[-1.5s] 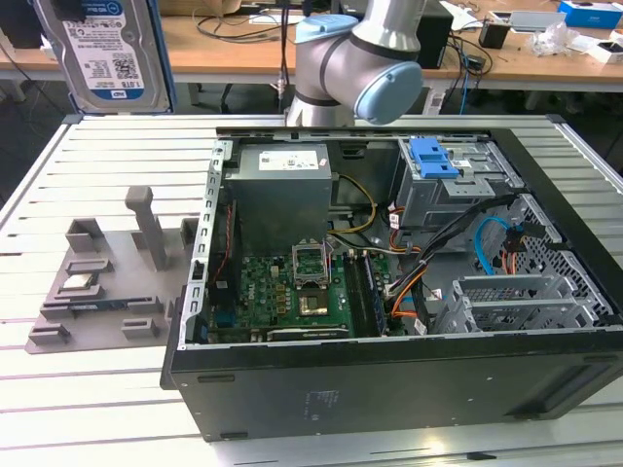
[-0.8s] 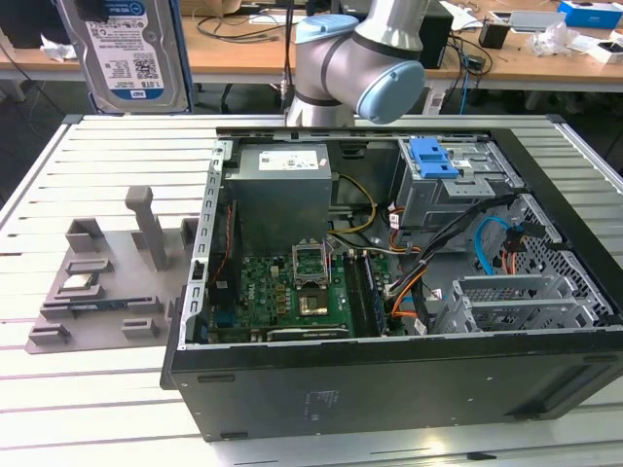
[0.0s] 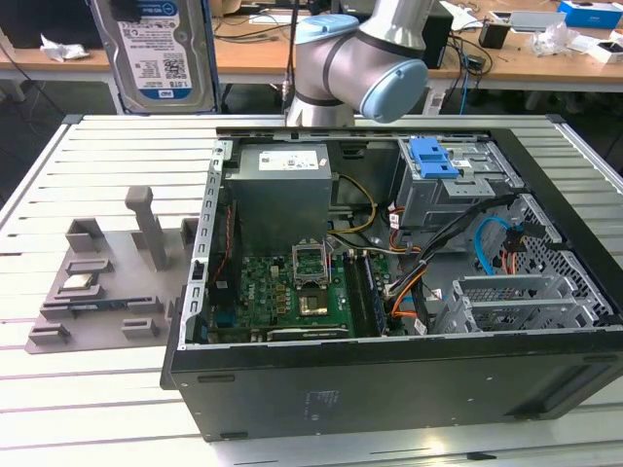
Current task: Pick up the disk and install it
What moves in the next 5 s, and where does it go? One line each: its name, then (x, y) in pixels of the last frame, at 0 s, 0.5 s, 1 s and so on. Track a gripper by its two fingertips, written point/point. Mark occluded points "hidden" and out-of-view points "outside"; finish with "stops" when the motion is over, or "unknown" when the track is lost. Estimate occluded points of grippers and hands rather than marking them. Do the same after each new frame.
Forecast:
hard disk in blue caddy: (154, 43) (173, 43) (191, 43) (210, 43) (226, 43) (244, 43) (259, 42) (272, 42) (286, 42) (303, 42) (319, 42)
gripper: (139, 11)/(134, 21) (157, 11)/(153, 21) (181, 11)/(178, 21) (201, 12)/(198, 22) (219, 12)/(218, 22) (232, 12)/(231, 22) (246, 13)/(246, 23) (259, 13)/(260, 23) (277, 14)/(278, 23) (305, 14)/(307, 24) (315, 15)/(318, 25)

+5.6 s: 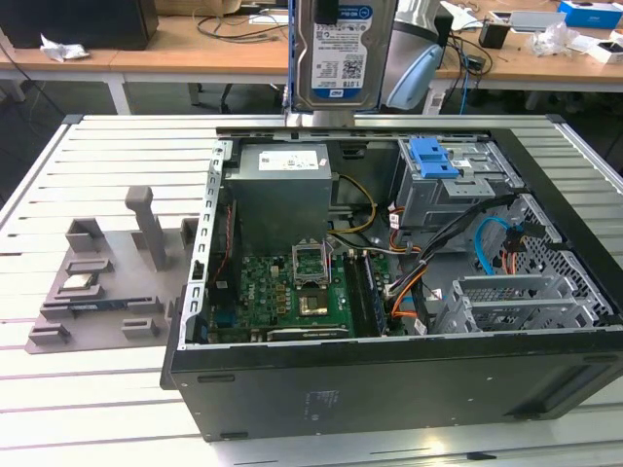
hard disk in blue caddy: (340, 43) (349, 43) (360, 43) (373, 43) (385, 43) (399, 43) (413, 44) (426, 44) (439, 44) (453, 44) (465, 44)
gripper: (330, 15)/(334, 25) (343, 16)/(347, 26) (352, 16)/(356, 26) (362, 17)/(367, 26) (375, 17)/(381, 27) (393, 18)/(399, 27) (405, 18)/(412, 27) (418, 18)/(426, 28) (430, 19)/(438, 28) (445, 19)/(454, 29) (456, 19)/(465, 29)

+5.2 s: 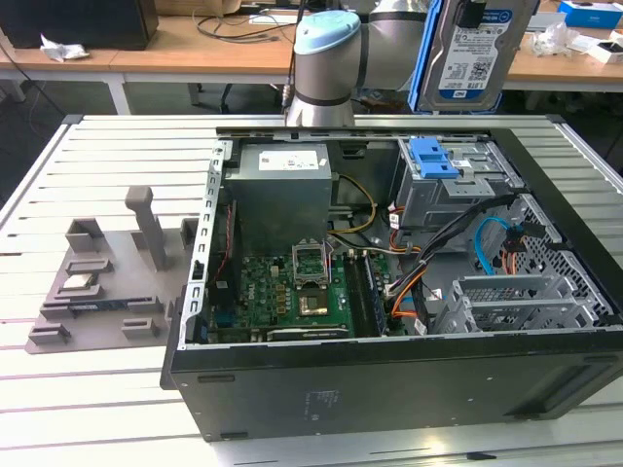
hard disk in blue caddy: (470, 45) (473, 46) (477, 49) (481, 54) (485, 58) (488, 61) (491, 63) (493, 66) (495, 69) (497, 71) (498, 73)
gripper: (461, 20)/(470, 29) (465, 20)/(474, 29) (468, 24)/(478, 34) (473, 29)/(483, 39) (477, 33)/(487, 43) (480, 37)/(491, 47) (483, 39)/(494, 51) (485, 42)/(496, 53) (486, 44)/(497, 55) (488, 46)/(500, 58) (490, 48)/(501, 60)

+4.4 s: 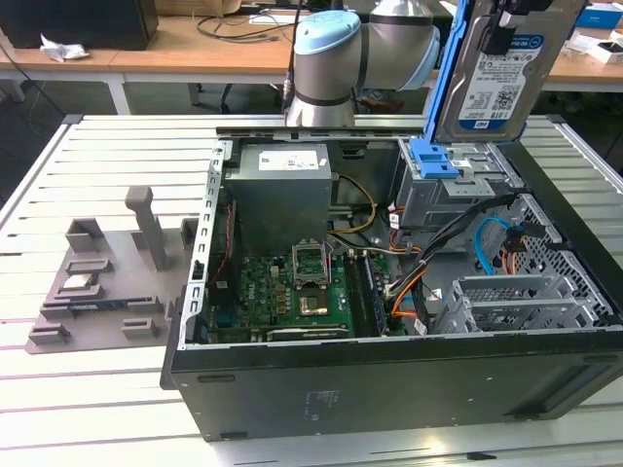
hard disk in blue caddy: (496, 70) (498, 72) (499, 74) (501, 77) (503, 79) (504, 81) (504, 82) (506, 85) (511, 90) (514, 94) (518, 98)
gripper: (488, 46)/(499, 57) (489, 48)/(501, 60) (490, 50)/(502, 62) (492, 53)/(504, 65) (494, 55)/(506, 67) (494, 56)/(506, 69) (494, 57)/(507, 70) (497, 61)/(510, 74) (501, 66)/(514, 80) (502, 68)/(516, 82) (506, 73)/(520, 87)

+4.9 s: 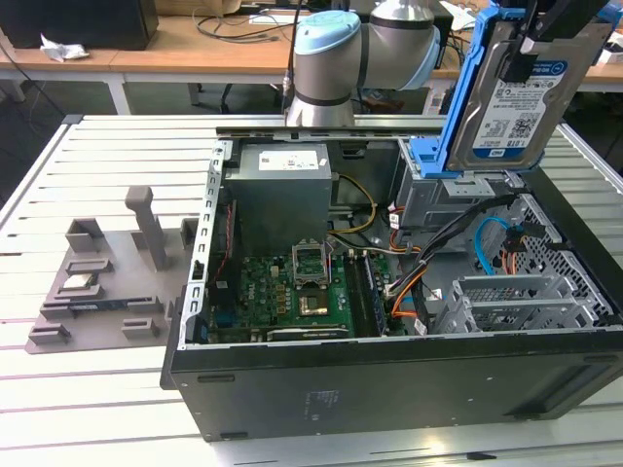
hard disk in blue caddy: (516, 96) (524, 106) (532, 117) (542, 128) (552, 140) (562, 151) (571, 162) (573, 176) (568, 191) (570, 199) (571, 205)
gripper: (505, 71)/(519, 85) (511, 79)/(525, 93) (520, 89)/(535, 105) (529, 99)/(546, 117) (540, 111)/(557, 130) (550, 123)/(569, 142) (560, 135)/(580, 157) (557, 152)/(576, 174) (554, 163)/(573, 185) (554, 172)/(572, 194) (559, 179)/(576, 202)

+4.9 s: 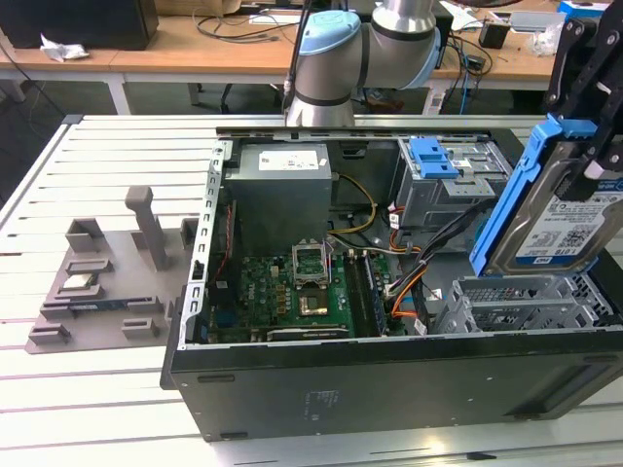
hard disk in blue caddy: (570, 205) (572, 206) (573, 207) (572, 208) (570, 214) (565, 221) (559, 229) (551, 239) (544, 249) (537, 259) (532, 266)
gripper: (558, 179)/(575, 201) (559, 179)/(576, 202) (559, 180)/(577, 202) (558, 181)/(576, 204) (556, 187)/(572, 209) (551, 195)/(567, 217) (546, 203)/(561, 225) (537, 214)/(552, 237) (532, 223)/(546, 246) (524, 235)/(538, 257) (518, 244)/(531, 266)

